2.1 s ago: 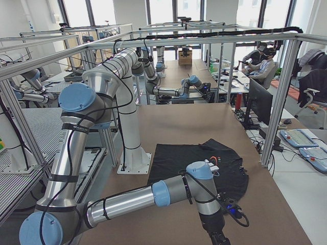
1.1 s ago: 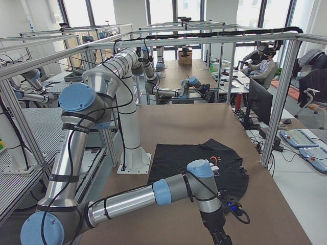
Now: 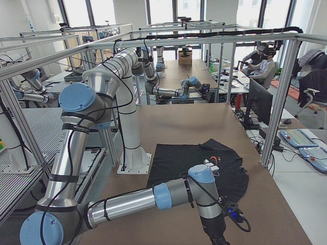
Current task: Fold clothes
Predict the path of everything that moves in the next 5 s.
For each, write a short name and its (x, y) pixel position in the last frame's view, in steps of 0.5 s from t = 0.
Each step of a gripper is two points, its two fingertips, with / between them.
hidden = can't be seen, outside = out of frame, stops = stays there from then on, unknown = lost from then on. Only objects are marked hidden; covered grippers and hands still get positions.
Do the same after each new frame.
left gripper: (207, 103)/(209, 103) (209, 105)/(210, 104) (210, 110)/(212, 110) (212, 119)/(214, 118) (214, 127)/(217, 126) (215, 129)/(217, 128) stops
right gripper: outside outside outside outside (242, 234)/(246, 232) (234, 223)/(238, 221) (229, 219)/(232, 217) (226, 217)/(229, 215) (225, 215)/(228, 213) (224, 212)/(226, 211) (224, 200)/(225, 199)

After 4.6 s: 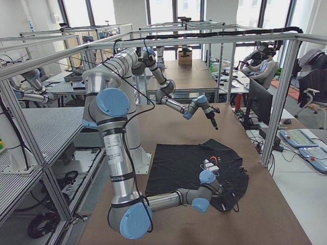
left gripper: (216, 130)/(218, 129) (216, 130)/(218, 129) (216, 130)/(218, 129) (216, 130)/(219, 129) (217, 130)/(219, 129) (217, 131)/(219, 130) (218, 131)/(220, 130) (218, 131)/(220, 130) (216, 134)/(218, 133) (214, 140)/(216, 138) (212, 140)/(214, 139)
right gripper: (224, 212)/(225, 211) (224, 196)/(225, 195) (222, 183)/(223, 182) (216, 177)/(218, 176) (215, 174)/(216, 173) (219, 173)/(220, 172) (222, 173)/(223, 172) (224, 174)/(225, 173) (223, 176)/(225, 174) (222, 178)/(224, 176) (221, 178)/(223, 176)

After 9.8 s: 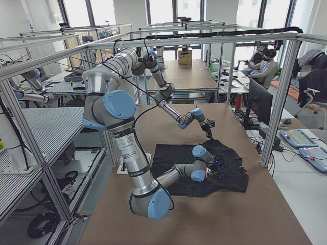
left gripper: (211, 140)/(212, 139) (211, 138)/(212, 137) (212, 136)/(213, 136) (215, 141)/(216, 141) (218, 146)/(219, 145) (221, 151)/(222, 150) (215, 148)/(217, 147) (210, 144)/(213, 143) (201, 140)/(203, 139) (191, 135)/(193, 134) (188, 134)/(190, 133)
right gripper: (220, 179)/(222, 177) (220, 179)/(222, 178) (220, 180)/(222, 178) (219, 181)/(221, 179) (219, 182)/(221, 181) (219, 183)/(221, 182) (211, 182)/(213, 181) (203, 181)/(205, 179) (190, 184)/(192, 182) (176, 187)/(179, 184) (167, 189)/(169, 187)

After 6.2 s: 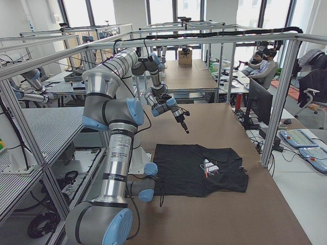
left gripper: (187, 134)/(189, 133) (186, 134)/(188, 133) (184, 135)/(186, 134) (182, 136)/(184, 135) (173, 140)/(175, 139) (164, 144)/(166, 143) (161, 145)/(164, 144) (159, 145)/(161, 144) (157, 145)/(159, 145) stops
right gripper: (149, 196)/(152, 194) (149, 195)/(151, 193) (148, 193)/(151, 192) (148, 192)/(150, 191) (150, 191)/(152, 190) (152, 189)/(154, 188) stops

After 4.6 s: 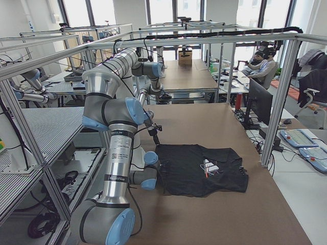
black printed T-shirt: (197, 170) (197, 170) (196, 168) (195, 165) (194, 162) (190, 162) (184, 164) (187, 165) (192, 165) (195, 165) (198, 164)
left gripper: (158, 145)/(159, 145) (157, 144)/(158, 144) (158, 139)/(159, 138) (159, 132)/(160, 132) (159, 125)/(161, 125) (160, 124)/(161, 124) (160, 126)/(161, 126) (167, 125)/(168, 125) (175, 125)/(176, 124) (184, 125)/(185, 125) (192, 126)/(193, 125)
right gripper: (153, 188)/(155, 187) (153, 188)/(155, 187) (153, 180)/(154, 179) (152, 170)/(153, 170) (151, 161)/(152, 160) (153, 163)/(154, 162) (155, 169)/(157, 169) (165, 172)/(166, 172) (175, 174)/(177, 174) (185, 176)/(187, 175) (195, 178)/(197, 177)

